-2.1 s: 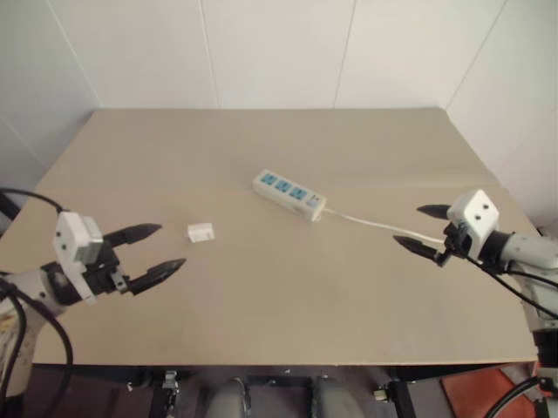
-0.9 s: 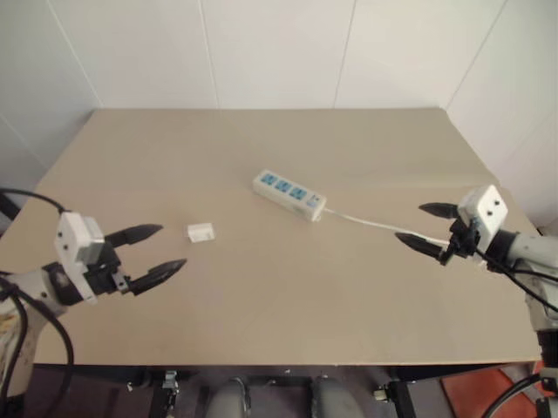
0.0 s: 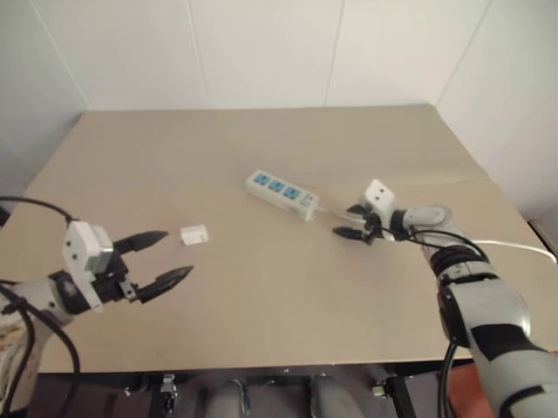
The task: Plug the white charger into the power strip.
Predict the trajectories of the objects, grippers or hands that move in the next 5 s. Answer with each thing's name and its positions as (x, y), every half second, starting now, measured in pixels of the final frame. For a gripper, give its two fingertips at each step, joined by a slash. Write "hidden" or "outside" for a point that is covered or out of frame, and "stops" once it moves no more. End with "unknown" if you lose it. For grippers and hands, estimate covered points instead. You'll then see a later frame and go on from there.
white power strip with blue sockets: (282, 195) (284, 200) (294, 214) (304, 227) (304, 227) (304, 227) (304, 227) (289, 249) (265, 286) (258, 293) (256, 291)
left gripper: (169, 233)/(194, 266) (170, 232)/(194, 265) (171, 227)/(195, 260) (175, 226)/(198, 259) (175, 227)/(197, 261) (174, 228)/(196, 262) (174, 228)/(196, 262) (183, 217)/(198, 249) (196, 199)/(202, 230) (201, 209)/(201, 236) (202, 219)/(201, 243)
right gripper: (346, 210)/(332, 230) (341, 223)/(337, 229) (353, 242)/(349, 249) (363, 251)/(355, 263) (349, 239)/(334, 255) (336, 228)/(314, 247) (334, 228)/(310, 245) (318, 242)/(302, 267) (294, 266)/(290, 301) (287, 271)/(285, 307) (285, 269)/(283, 306)

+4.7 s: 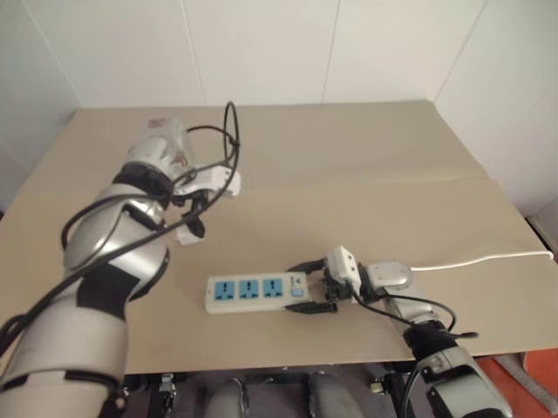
white charger: (191, 234) (191, 234) (191, 234) (220, 203) (255, 183) (263, 226) (270, 261) (272, 275) (269, 274) (266, 276) (264, 280)
left gripper: (204, 213)/(203, 239) (200, 223)/(199, 247) (198, 228)/(197, 244) (226, 194)/(228, 210) (260, 172)/(266, 180) (264, 212)/(274, 223) (272, 246)/(279, 262) (275, 261)/(280, 278) (272, 260)/(277, 278) (268, 262)/(274, 280) (267, 266)/(272, 284)
right gripper: (286, 270)/(284, 307) (285, 269)/(283, 305) (284, 268)/(282, 304) (284, 267)/(282, 303) (283, 266)/(281, 302) (282, 266)/(280, 301) (282, 266)/(279, 301) (282, 266)/(278, 302) stops

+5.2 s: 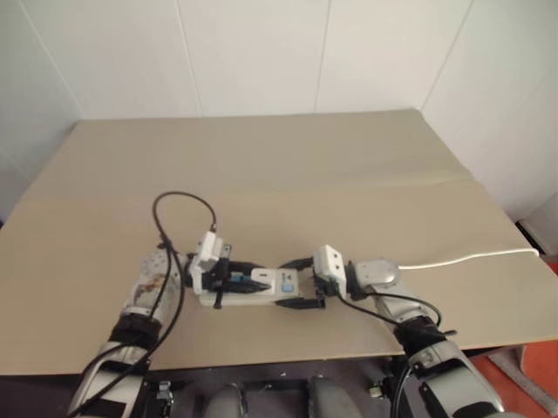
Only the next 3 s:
white charger: (263, 281) (262, 283) (263, 283) (264, 282) (273, 279) stops
left gripper: (266, 268)/(271, 286) (266, 271)/(269, 289) (255, 265)/(256, 290) (241, 259)/(240, 292) (189, 234)/(193, 271) (148, 253)/(150, 293) (152, 248)/(153, 286)
right gripper: (278, 267)/(274, 302) (277, 269)/(273, 303) (278, 269)/(274, 305) (278, 268)/(275, 307) (312, 259)/(313, 297) (364, 253)/(368, 297) (370, 256)/(373, 299)

